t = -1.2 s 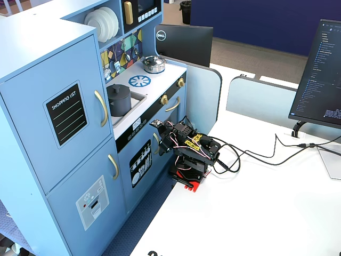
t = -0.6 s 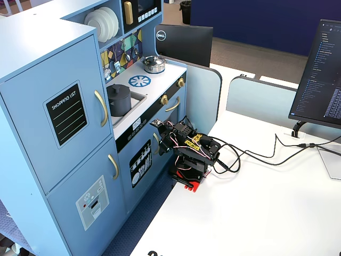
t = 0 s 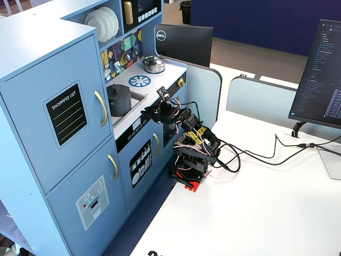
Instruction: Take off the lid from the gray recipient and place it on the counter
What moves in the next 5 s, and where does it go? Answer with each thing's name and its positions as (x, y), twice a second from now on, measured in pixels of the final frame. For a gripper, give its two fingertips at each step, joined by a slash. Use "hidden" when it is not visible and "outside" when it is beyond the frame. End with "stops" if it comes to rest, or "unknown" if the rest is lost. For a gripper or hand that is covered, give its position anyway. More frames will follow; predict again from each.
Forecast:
gray pot lid: (118, 91) (118, 91) (118, 91) (118, 91) (118, 91) (118, 90) (118, 86) (126, 75) (138, 71) (144, 77) (150, 82)
black robot gripper: (141, 113)/(142, 111) (133, 99)/(137, 94) (126, 97)/(131, 92) (118, 95)/(125, 89) (113, 93)/(119, 87) (113, 91)/(117, 87) (114, 86)/(116, 83) (122, 74)/(125, 72) (135, 69)/(138, 67) (141, 75)/(144, 73) (146, 80)/(150, 78)

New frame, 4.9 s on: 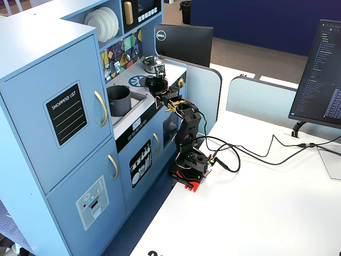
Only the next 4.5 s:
black robot gripper: (147, 79)/(150, 78) (145, 82)/(150, 81) (143, 84)/(151, 83) (142, 84)/(151, 83) (142, 81)/(153, 79) (142, 78)/(155, 74) (156, 107)/(161, 106) (153, 142)/(155, 141) (157, 155)/(159, 154) (159, 157)/(160, 156)

